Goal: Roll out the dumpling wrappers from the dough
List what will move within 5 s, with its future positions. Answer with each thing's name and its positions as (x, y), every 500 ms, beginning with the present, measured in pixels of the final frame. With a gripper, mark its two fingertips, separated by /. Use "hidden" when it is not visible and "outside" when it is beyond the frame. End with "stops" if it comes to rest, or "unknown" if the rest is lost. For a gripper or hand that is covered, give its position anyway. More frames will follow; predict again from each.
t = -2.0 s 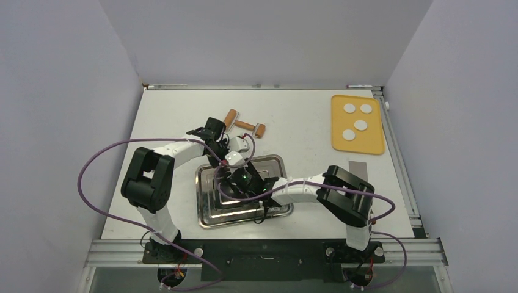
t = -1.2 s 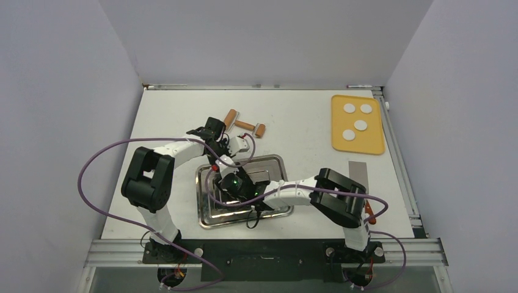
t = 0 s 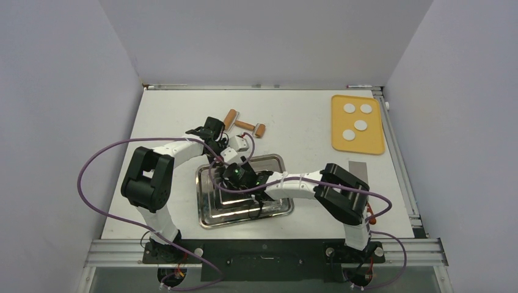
robot's right gripper: (233, 181)/(243, 174) (241, 180)/(251, 173) (241, 176)/(251, 168) (245, 202)/(253, 193) (244, 186)/(253, 178) (242, 181)/(251, 174) (230, 192)/(238, 184) (241, 173)/(251, 166) (277, 165)/(288, 163) (269, 169)/(281, 168) (272, 160)/(292, 158)

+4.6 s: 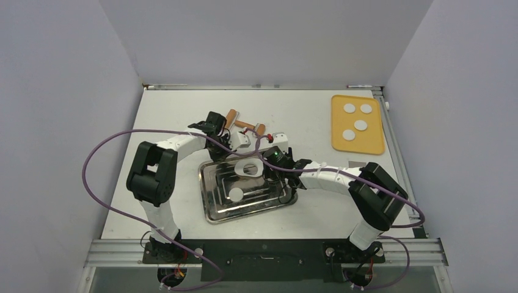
spatula with wooden handle: (361, 189) (361, 189) (361, 189) (361, 189) (361, 189) (361, 189) (358, 177) (348, 161) (337, 157) (325, 154) (317, 150)
robot's left gripper: (224, 159)/(224, 160) (223, 152)/(226, 159) (255, 124)/(257, 140) (220, 150)/(225, 163) (223, 147)/(228, 161) (223, 149)/(228, 162) (221, 150)/(227, 162) (208, 153)/(214, 164) (204, 158)/(210, 169) stops
robot's right gripper: (269, 169)/(280, 167) (283, 149)/(304, 149) (360, 144)/(379, 159) (351, 147)/(375, 148) (353, 204)/(375, 197) (367, 212)/(376, 208) (368, 183)/(371, 181) (353, 178)/(357, 176) (340, 165)/(343, 163) (324, 167)/(327, 165) (320, 173)/(331, 167)

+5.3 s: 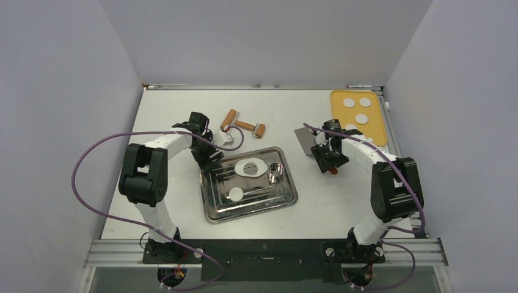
round dough wrapper: (236, 194) (235, 194) (234, 193) (233, 189) (232, 188) (231, 189) (225, 193) (214, 198) (211, 201) (214, 190) (229, 164)
spatula with wooden handle: (315, 149) (313, 146) (289, 139) (273, 160) (268, 180) (265, 185) (265, 189) (256, 191) (247, 196) (247, 190) (260, 172)
robot's left gripper: (204, 157)/(210, 168) (203, 157)/(209, 168) (203, 157)/(207, 164) (205, 157)/(206, 158) (206, 157)/(207, 158) (206, 157)/(207, 158) (207, 157)/(207, 158) (207, 157)/(208, 158) (207, 157)/(208, 158) (208, 156)/(208, 158) (211, 152)/(212, 154)
robot's right gripper: (323, 172)/(333, 168) (323, 169)/(326, 168) (319, 149)/(322, 147) (298, 182)/(299, 177) (306, 189)/(306, 185) (297, 188)/(297, 184) (290, 195)/(290, 191) (275, 194)/(275, 191) (267, 198)/(267, 195) (273, 196)/(273, 193) (280, 184)/(280, 180)

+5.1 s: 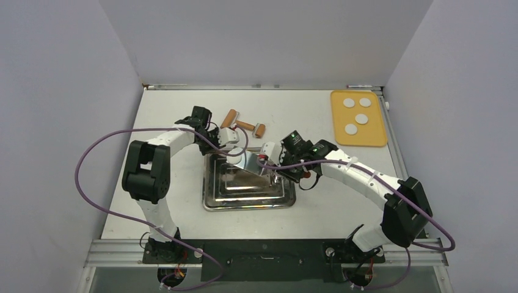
round dough wrapper: (234, 156) (269, 125) (326, 105) (342, 103) hidden (338, 111) (342, 110) (347, 109) (353, 114) (349, 106) (335, 108)
spatula with wooden handle: (265, 166) (295, 143) (344, 126) (353, 121) (348, 123) (350, 125) (354, 123) (357, 121) (363, 124) (361, 117) (359, 119)
robot's left gripper: (215, 150)/(215, 152) (223, 148)/(223, 149) (220, 134)/(222, 143) (211, 131)/(216, 142) (210, 132)/(215, 143) (209, 134)/(215, 145) (210, 135)/(215, 146) stops
robot's right gripper: (287, 178)/(288, 175) (310, 160)/(313, 157) (350, 145)/(354, 143) (364, 141)/(368, 140) (363, 144)/(366, 141) (363, 141)/(366, 139) (367, 139)/(369, 136) (369, 136)/(371, 133) (376, 137)/(377, 134) (373, 130)/(374, 127) (373, 129)/(373, 126)

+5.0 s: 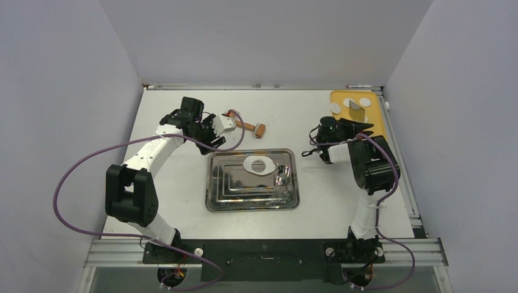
round dough wrapper: (335, 108) hidden hidden hidden hidden hidden hidden hidden hidden hidden (342, 117)
spatula with wooden handle: (359, 119) (369, 86) (336, 99) (338, 111) (337, 110) (337, 109) (341, 111) (346, 114) (349, 116) (346, 121) (328, 112)
robot's right gripper: (373, 129)/(373, 126) (379, 108)/(382, 105) (347, 121)/(351, 119) (349, 129)/(352, 127) (342, 121)/(345, 119) (346, 125)/(348, 123) (352, 129)/(355, 127) (358, 132)/(360, 129) (363, 136)/(366, 134) (360, 141)/(363, 139) (342, 135)/(345, 133)

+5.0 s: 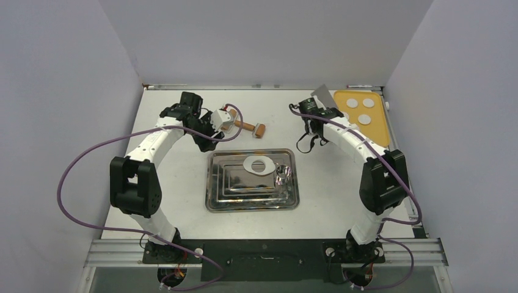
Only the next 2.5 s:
spatula with wooden handle: (327, 112) (307, 124) (307, 131) stops
robot's left gripper: (209, 138)/(214, 148) (205, 141)/(210, 150) (202, 145)/(208, 154) (193, 135)/(208, 149) (170, 137)/(192, 137) (167, 143)/(189, 141)
robot's right gripper: (339, 135)/(342, 133) (309, 146)/(313, 145) (308, 155)/(313, 154) (299, 139)/(319, 137) (343, 138)/(364, 144) (352, 154)/(373, 163)

